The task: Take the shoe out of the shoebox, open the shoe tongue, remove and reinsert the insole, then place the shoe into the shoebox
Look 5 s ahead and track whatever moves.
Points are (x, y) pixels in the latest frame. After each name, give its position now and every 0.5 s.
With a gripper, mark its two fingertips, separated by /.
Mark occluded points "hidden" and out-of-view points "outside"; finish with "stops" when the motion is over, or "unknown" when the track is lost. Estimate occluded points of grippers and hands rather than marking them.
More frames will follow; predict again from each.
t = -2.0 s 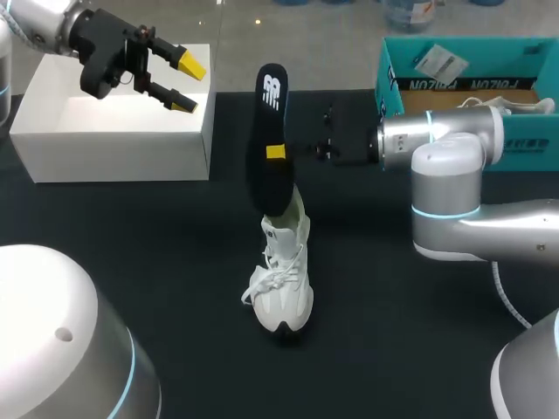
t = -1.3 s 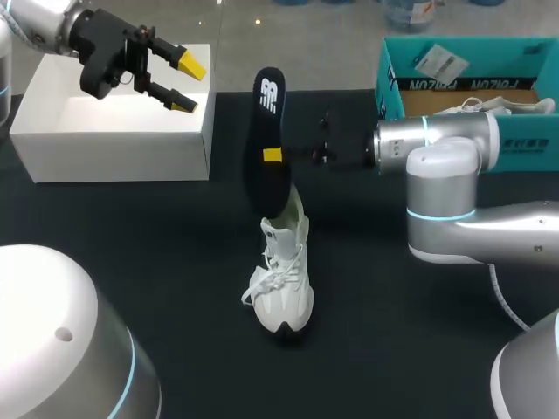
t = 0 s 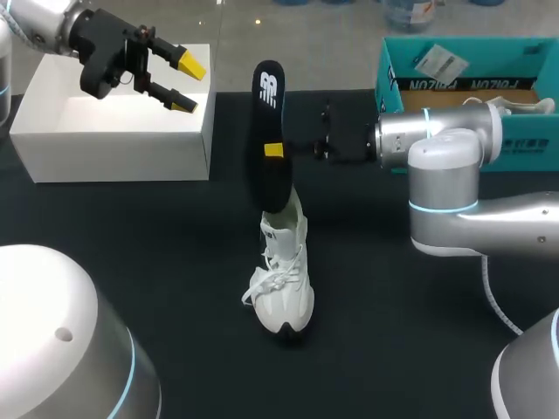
black insole: (269, 138) (273, 155) (278, 172) (283, 187) (287, 194) (287, 199) (287, 205) (286, 211) (286, 219) (286, 227) (285, 232)
robot's right gripper: (265, 151)/(265, 150) (276, 158)/(276, 158) (278, 182)/(279, 181) (277, 206)/(278, 205) (280, 187)/(286, 180) (283, 184)/(284, 183) (282, 203)/(282, 203) (285, 191)/(287, 189) (281, 203)/(281, 203) (280, 200)/(282, 198) (280, 198)/(281, 198)

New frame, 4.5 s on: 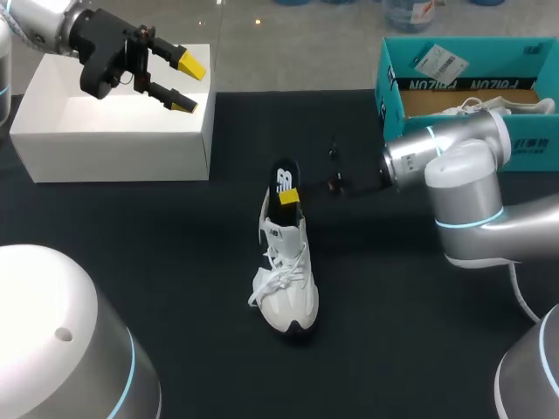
black insole: (286, 227) (285, 232) (285, 237) (285, 242) (285, 247) (285, 252) stops
robot's right gripper: (280, 200)/(282, 198) (280, 198)/(281, 198) (271, 213)/(272, 213) (272, 201)/(276, 200) (275, 206)/(275, 206) (274, 217)/(274, 217) (269, 209)/(276, 207) (271, 191)/(282, 189) (271, 185)/(285, 184) (283, 184)/(294, 188) (292, 181)/(292, 181)

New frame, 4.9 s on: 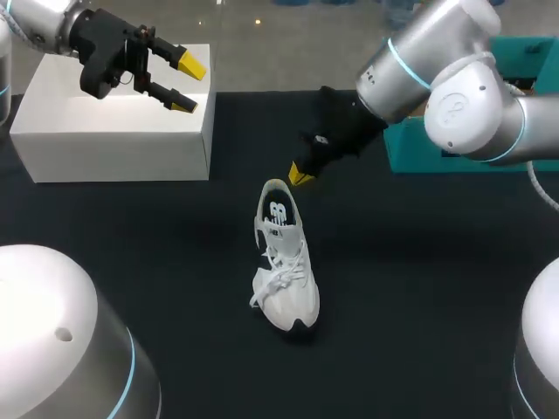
robot's right gripper: (292, 182)/(292, 182) (294, 193)/(294, 193) (290, 189)/(290, 189) (275, 206)/(275, 206) (275, 224)/(275, 224) (274, 239)/(274, 239) (275, 232)/(275, 232) (289, 233)/(289, 233) (281, 242)/(281, 242) (285, 220)/(285, 220) (284, 218)/(284, 218)

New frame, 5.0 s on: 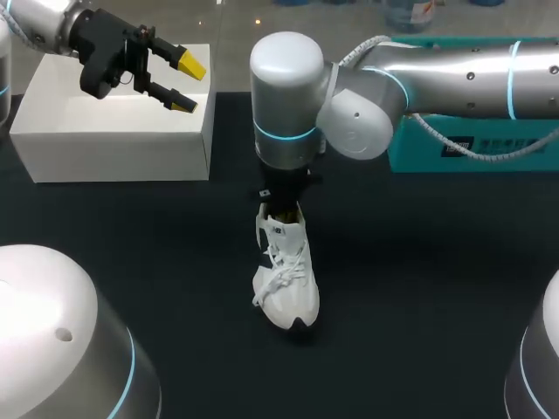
robot's right gripper: (284, 218)/(284, 218) (276, 225)/(276, 225) (283, 227)/(283, 227) (277, 219)/(277, 219) (282, 217)/(282, 217) (268, 223)/(288, 222) (256, 229)/(301, 227) (252, 229)/(298, 228) (253, 238)/(299, 236) (255, 240)/(303, 240) (269, 247)/(290, 247)

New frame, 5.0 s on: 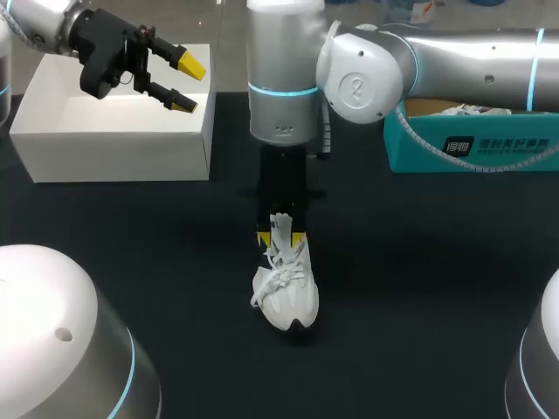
robot's right gripper: (269, 247)/(290, 247) (291, 242)/(291, 242) (293, 237)/(293, 237) (297, 238)/(297, 238) (295, 233)/(295, 233) (287, 229)/(287, 229) (293, 230)/(293, 230) (291, 230)/(291, 230) (281, 223)/(281, 223) (289, 227)/(289, 227) (283, 232)/(283, 232)

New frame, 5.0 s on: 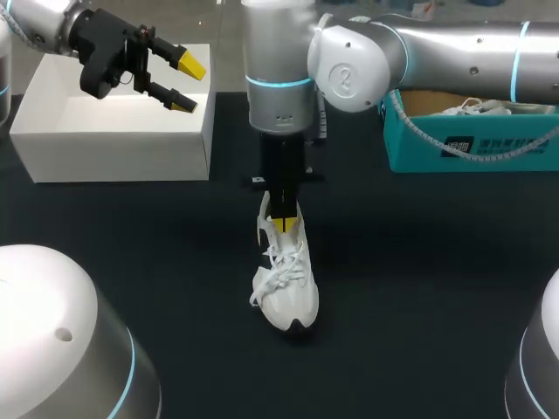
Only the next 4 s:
robot's right gripper: (283, 232)/(283, 232) (282, 231)/(282, 231) (287, 210)/(287, 210) (290, 212)/(290, 212) (304, 204)/(304, 204) (313, 204)/(313, 204) (318, 200)/(318, 200) (311, 191)/(311, 191) (296, 175)/(296, 168)

